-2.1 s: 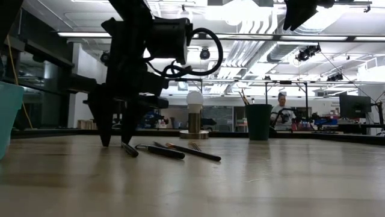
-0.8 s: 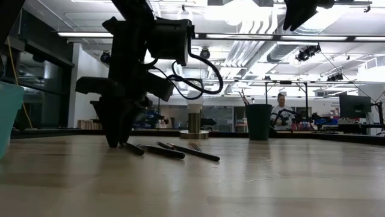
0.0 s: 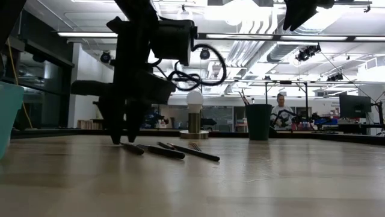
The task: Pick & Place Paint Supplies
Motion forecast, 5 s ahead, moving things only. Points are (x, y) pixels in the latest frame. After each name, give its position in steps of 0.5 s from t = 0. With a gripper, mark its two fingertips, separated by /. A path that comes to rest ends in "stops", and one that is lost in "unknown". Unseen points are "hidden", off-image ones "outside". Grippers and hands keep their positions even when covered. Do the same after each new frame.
short black brush: (132, 148) (127, 149) (126, 149) (130, 149) (141, 135) (166, 101) (191, 67) (224, 18) hidden hidden hidden
thin dark brush: (168, 147) (168, 147) (168, 147) (168, 147) (169, 147) (173, 145) (176, 144) stops
thick black brush with silver ferrule: (161, 151) (161, 151) (161, 151) (161, 151) (165, 151) (176, 150) (187, 150) stops
long black brush with orange bristles: (193, 152) (193, 152) (193, 152) (193, 152) (197, 152) (208, 151) (218, 150) stops
robot's left gripper: (129, 141)/(116, 143) (138, 143)/(120, 143) (134, 148)/(116, 148) (134, 149)/(117, 149) (121, 150)/(120, 150) (122, 137)/(121, 137) (172, 84)/(172, 84) (211, 18)/(211, 18) outside outside outside
robot's right gripper: (285, 29)/(292, 30) (285, 29)/(292, 30) (285, 29)/(292, 30) (285, 29)/(291, 30) (285, 29)/(291, 30) (284, 29)/(290, 31) (275, 17)/(279, 24) outside/(264, 6) outside outside/(228, 4) outside

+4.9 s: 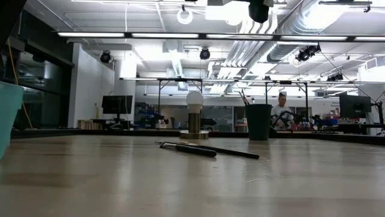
short black brush: hidden hidden hidden hidden (257, 76) (259, 92) (258, 108) (258, 118) stops
robot's left gripper: outside outside outside (175, 32)/(178, 33) (184, 56)/(187, 56) (191, 68)/(195, 67) (191, 68)/(194, 67) (181, 74)/(181, 73) (157, 118)/(150, 117) (163, 131)/(153, 132) (162, 143)/(151, 145)
robot's right gripper: outside outside (233, 14)/(234, 15) (241, 44)/(241, 44) (254, 68)/(254, 68) (256, 84)/(256, 84) (253, 89)/(256, 90) (251, 86)/(259, 89) (259, 63)/(265, 69) stops

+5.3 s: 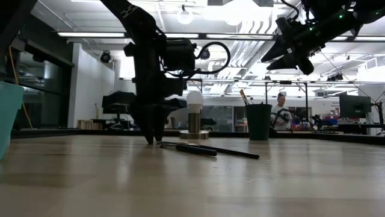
robot's left gripper: (155, 147)/(149, 148) (148, 147)/(148, 147) (160, 116)/(160, 116) (164, 110)/(164, 110) (169, 125)/(159, 128) (167, 137)/(156, 139) (164, 137)/(154, 139) (163, 138)/(152, 140) (166, 141)/(156, 142) (164, 145)/(155, 146) (156, 146)/(156, 146)
robot's right gripper: (261, 61)/(266, 68) (261, 61)/(266, 67) (258, 53)/(262, 62) (257, 47)/(260, 57) stops

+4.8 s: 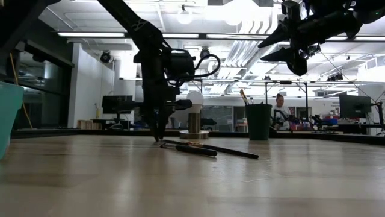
thin dark brush: (179, 143) (186, 133) (193, 123) (217, 96) (250, 43) (255, 40) (256, 39) (256, 40) (256, 42) (250, 60) (254, 82)
robot's left gripper: (157, 146)/(155, 146) (155, 146)/(155, 146) (170, 128)/(170, 128) (200, 97)/(200, 97) (233, 46)/(233, 46) (236, 39)/(236, 39) (238, 37)/(238, 37) (239, 37)/(239, 37) (239, 36)/(236, 39) (213, 36)/(212, 39) (209, 46)/(211, 46)
robot's right gripper: (258, 47)/(260, 58) (258, 47)/(260, 58) (258, 47)/(260, 58) (258, 44)/(260, 57) (259, 36)/(260, 51) (256, 19)/(255, 46) (238, 34)/(238, 52) (236, 38)/(236, 40) (236, 41)/(236, 42) (241, 52)/(241, 53) (252, 69)/(253, 69)

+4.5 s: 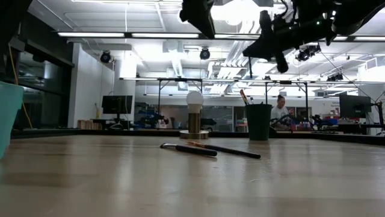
thin dark brush: (250, 60) (254, 82) (258, 104) (260, 118) stops
thick black brush with silver ferrule: (189, 149) (189, 149) (189, 149) (189, 149) (189, 149) (189, 149) (189, 149) (189, 149) (189, 149) (196, 149) (197, 132)
robot's left gripper: (213, 36)/(212, 39) (209, 46)/(211, 46) (209, 46)/(211, 46) (197, 53)/(196, 52) (175, 100)/(168, 98) (165, 124)/(155, 122) (173, 137)/(156, 137) (173, 148)/(154, 149) (164, 152)/(155, 152) (158, 153)/(158, 153) (167, 132)/(167, 132)
robot's right gripper: (241, 52)/(241, 53) (252, 69)/(253, 69) (250, 80)/(253, 80) (249, 77)/(256, 79) (254, 60)/(260, 65) stops

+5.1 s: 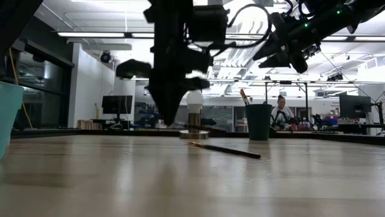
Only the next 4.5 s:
thick black brush with silver ferrule: (197, 127) (231, 61) (248, 37) (255, 28) (256, 28) (256, 29) (257, 40) (258, 58) (259, 77) (258, 92)
robot's left gripper: (168, 123)/(168, 123) (205, 63)/(205, 63) (230, 34)/(230, 34) (236, 29)/(236, 29) (236, 30)/(236, 30) (236, 29)/(236, 29) (231, 25)/(226, 32) (205, 46)/(205, 46) (205, 71)/(205, 70) (209, 76)/(210, 75)
robot's right gripper: (253, 59)/(258, 66) (252, 51)/(255, 62) (260, 18)/(258, 35) (247, 19)/(244, 45) (241, 25)/(239, 38) (241, 30)/(241, 32) (239, 36)/(239, 37) (237, 59)/(238, 60) (254, 75)/(254, 75) (253, 85)/(254, 85)

